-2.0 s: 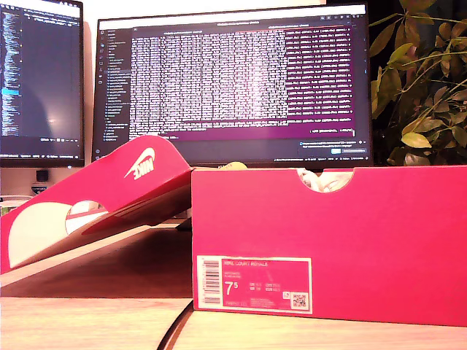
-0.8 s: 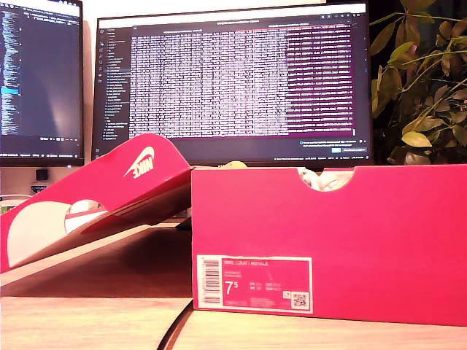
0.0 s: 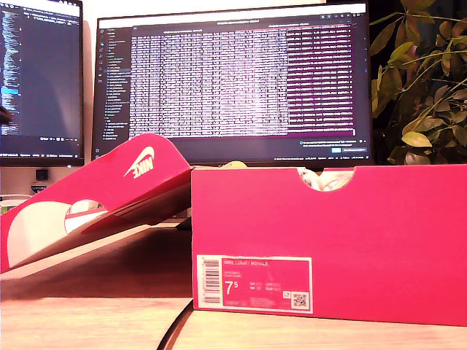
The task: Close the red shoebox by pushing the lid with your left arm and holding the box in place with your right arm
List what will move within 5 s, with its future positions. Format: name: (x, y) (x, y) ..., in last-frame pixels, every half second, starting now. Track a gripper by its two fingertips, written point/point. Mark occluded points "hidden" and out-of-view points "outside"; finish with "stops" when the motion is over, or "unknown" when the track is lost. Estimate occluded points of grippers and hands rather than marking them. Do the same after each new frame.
red Nike shoebox: (283, 233) (283, 233) (283, 233) (283, 233) (285, 229) (284, 219) (294, 211) (316, 211) (318, 211) (310, 208) (326, 204)
left gripper: outside outside (10, 230)/(4, 232) (22, 228)/(18, 230) (26, 214)/(21, 216) (33, 146)/(29, 149) (47, 66)/(44, 69) outside outside (121, 53)/(116, 55) (165, 44)/(161, 46)
right gripper: outside outside (442, 197)/(447, 200) (417, 197)/(422, 200) (415, 208)/(419, 210) (414, 210)/(419, 212) (414, 210)/(419, 212) (414, 209)/(419, 211) outside (387, 71)/(390, 74) (396, 82)/(399, 85)

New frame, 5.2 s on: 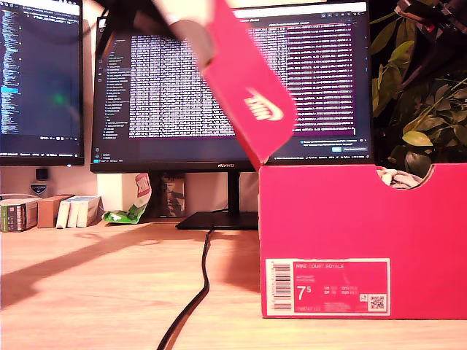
red Nike shoebox: (333, 202) (345, 208) (333, 212) (294, 231) (293, 233) (293, 233) (293, 233) (293, 232) (291, 223) (290, 215) (291, 207)
left gripper: (182, 40)/(179, 42) outside outside (182, 38)/(179, 40) (118, 86)/(115, 87) (118, 157)/(114, 159) (101, 212)/(94, 214) (84, 232)/(73, 235) (76, 205)/(68, 208) (69, 178)/(63, 181) (77, 132)/(72, 134)
right gripper: (400, 87)/(403, 90) (398, 79)/(401, 82) (385, 66)/(388, 70) (394, 96)/(397, 99) (401, 160)/(405, 163) (419, 186)/(423, 188) (425, 197)/(429, 199) (408, 209)/(412, 211) (404, 217)/(408, 219) (399, 224)/(404, 226) (391, 227)/(395, 229)

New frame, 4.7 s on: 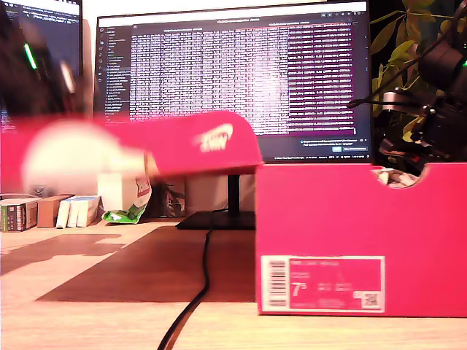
red Nike shoebox: (289, 211) (293, 204) (290, 209) (215, 213) (218, 254) stops
left gripper: (66, 168)/(61, 170) (84, 108)/(80, 111) (95, 71)/(91, 75) (219, 62)/(215, 66) (210, 77)/(207, 82) (207, 79)/(204, 83) (206, 81)/(203, 85) (204, 83)/(201, 87) (151, 95)/(147, 99) (98, 107)/(94, 111) (50, 116)/(46, 120)
right gripper: (398, 227)/(402, 229) (386, 227)/(391, 229) (352, 220)/(356, 222) (288, 204)/(293, 207) (349, 203)/(353, 206) (320, 157)/(323, 160) (304, 157)/(307, 160) (279, 158)/(283, 161) (335, 145)/(339, 148) (392, 132)/(396, 135) (436, 122)/(441, 125)

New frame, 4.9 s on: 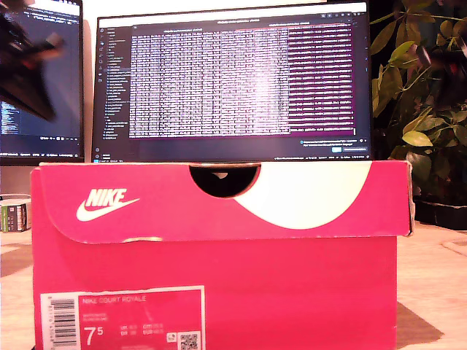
red Nike shoebox: (218, 257) (218, 257) (218, 257) (218, 257) (218, 257) (218, 257) (220, 259) (220, 259) (225, 260) stops
left gripper: (55, 117)/(52, 120) (23, 114)/(19, 118) outside outside outside outside outside outside outside outside outside

